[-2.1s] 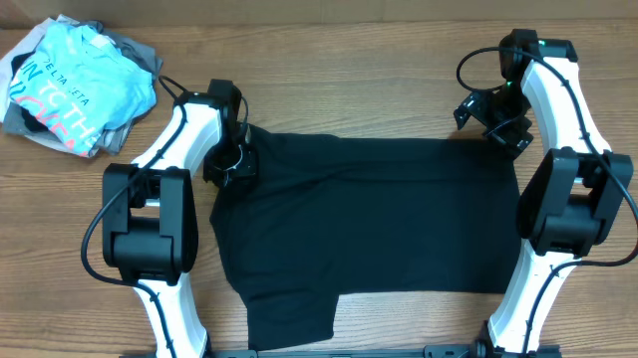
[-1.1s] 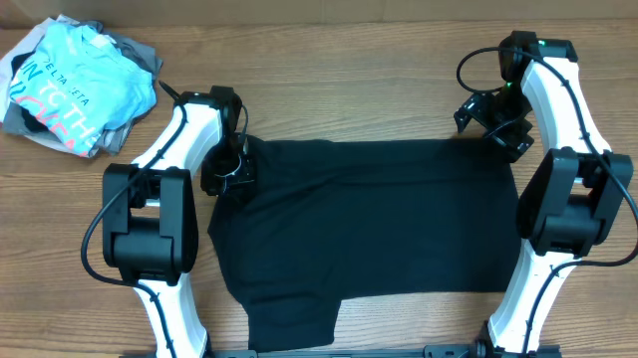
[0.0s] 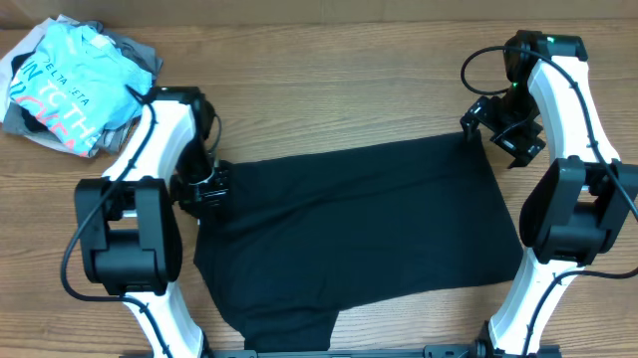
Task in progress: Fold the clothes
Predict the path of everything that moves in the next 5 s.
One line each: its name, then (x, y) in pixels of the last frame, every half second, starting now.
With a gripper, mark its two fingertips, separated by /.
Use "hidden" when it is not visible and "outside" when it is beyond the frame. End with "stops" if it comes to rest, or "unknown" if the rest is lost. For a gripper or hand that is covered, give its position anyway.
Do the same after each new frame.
black t-shirt: (348, 230) (348, 230) (348, 230) (348, 230) (346, 230) (333, 228) (319, 226) stops
robot's left gripper: (207, 223)/(216, 221) (226, 205)/(227, 205) (260, 187)/(260, 187) (263, 197)/(263, 197) (262, 199)/(262, 199) (230, 202)/(230, 202) (223, 157)/(223, 157) (303, 157)/(303, 157) (313, 174)/(314, 174) (315, 194)/(315, 194) (325, 205)/(325, 205)
robot's right gripper: (468, 139)/(509, 166) (452, 125)/(471, 137) (425, 142)/(433, 146) (433, 149)/(433, 149) (456, 163)/(456, 163) (497, 184)/(497, 184) (464, 146)/(466, 146) (416, 122)/(422, 125) (401, 124)/(407, 126) (403, 147)/(404, 147) (399, 149)/(406, 153)

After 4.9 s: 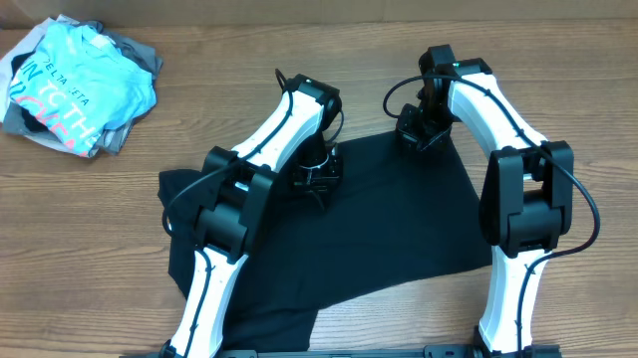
black t-shirt: (319, 226) (319, 226) (319, 226) (319, 226) (321, 227) (324, 231) (321, 233) (314, 233) (307, 234) (304, 234) (318, 229)
robot's left gripper: (325, 205)/(325, 205) (327, 196)/(327, 196) (331, 176)/(331, 176) (327, 186)/(327, 186) (323, 193)/(323, 193) (321, 190)/(322, 190) (299, 211)/(299, 211) (283, 212)/(283, 212) (285, 178)/(293, 178) (277, 180)/(299, 180) (275, 178)/(303, 177)
robot's right gripper: (402, 150)/(405, 151) (385, 144)/(390, 146) (374, 150)/(374, 150) (381, 158)/(381, 158) (396, 171)/(396, 171) (433, 182)/(433, 182) (440, 188)/(440, 188) (437, 174)/(437, 174) (421, 149)/(421, 149) (416, 156)/(416, 156) (446, 137)/(446, 137)

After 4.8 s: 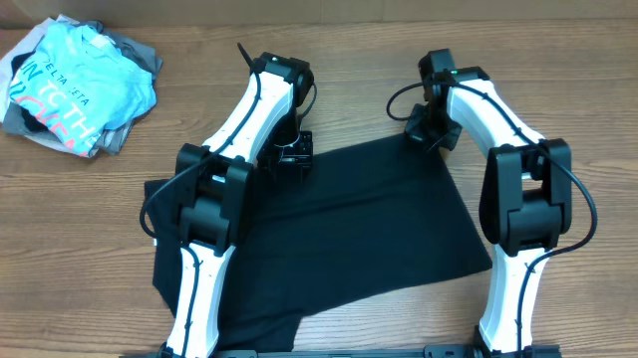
black t-shirt: (305, 233) (337, 224) (368, 215) (371, 209) (366, 205) (358, 202) (347, 199) (335, 197) stops
robot's left gripper: (276, 178)/(302, 177) (277, 172)/(306, 171) (287, 154)/(298, 153) (274, 159)/(277, 158) (253, 147)/(254, 147) (230, 137)/(232, 136) (163, 113)/(204, 93) (164, 69)/(211, 44) (163, 139)/(223, 119) (226, 266)/(278, 254) (238, 324)/(289, 312)
robot's right gripper: (426, 144)/(426, 144) (495, 140)/(495, 140) (518, 154)/(518, 154) (518, 154)/(518, 154) (516, 152)/(516, 152) (499, 137)/(499, 137) (514, 84)/(529, 97) (524, 30)/(563, 70) (533, 107)/(583, 149) (492, 172)/(536, 209) (486, 169)/(525, 206)

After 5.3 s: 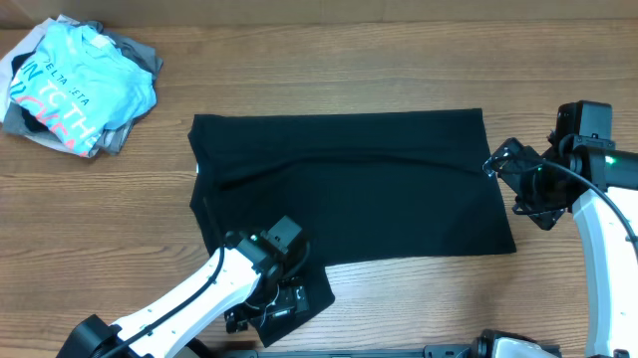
black t-shirt: (335, 197) (335, 197) (335, 197) (335, 197) (335, 197) (335, 197) (335, 197) (335, 196) (336, 188) (340, 171) (334, 165)
robot's left gripper: (245, 328)/(293, 314) (245, 329)/(288, 313) (254, 329)/(279, 318) (258, 329)/(280, 319) (262, 329)/(281, 320) (263, 329)/(281, 321) (273, 326)/(274, 326) (276, 319)/(276, 319) (272, 279)/(273, 279) (257, 197)/(258, 197) (230, 172)/(230, 172)
robot's right gripper: (484, 169)/(523, 206) (484, 167)/(523, 204) (488, 175)/(522, 212) (495, 216)/(521, 255) (493, 230)/(510, 260) (490, 237)/(503, 260) (490, 247)/(496, 260) (493, 252)/(493, 252) (499, 234)/(499, 234) (495, 200)/(495, 200) (480, 168)/(480, 168)

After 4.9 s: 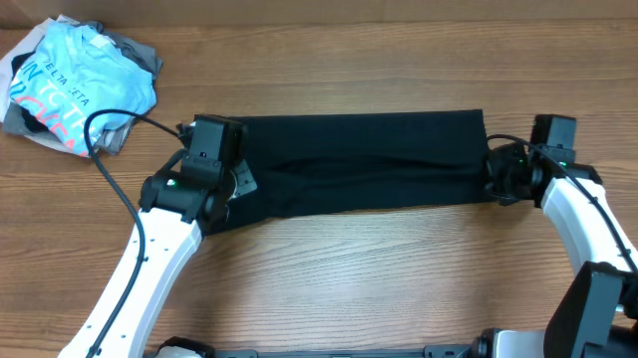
robot's left gripper: (229, 175)/(229, 175) (221, 172)/(221, 172) (212, 159)/(214, 158) (215, 146)/(221, 144) (197, 158)/(241, 144) (239, 154)/(240, 154) (252, 185)/(252, 185) (232, 186)/(232, 186) (217, 166)/(223, 163) (183, 156)/(228, 140) (171, 168)/(218, 153)
robot's right gripper: (483, 170)/(483, 170) (480, 155)/(480, 155) (480, 148)/(480, 148) (472, 147)/(473, 149) (471, 114)/(497, 152) (477, 124)/(477, 124) (459, 151)/(459, 151) (463, 168)/(463, 168) (473, 190)/(473, 190) (476, 143)/(511, 175) (525, 140)/(558, 172)

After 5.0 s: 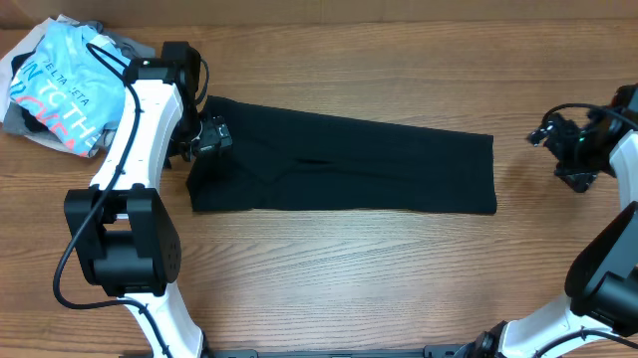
robot's right gripper: (525, 140)/(558, 172) (486, 152)/(516, 176) (478, 168)/(492, 181) (453, 170)/(463, 178) (471, 180)/(471, 180) (491, 179)/(491, 179) (443, 161)/(443, 161) (407, 163)/(426, 168) (437, 155)/(467, 168) (453, 157)/(478, 171) (434, 166)/(443, 175)

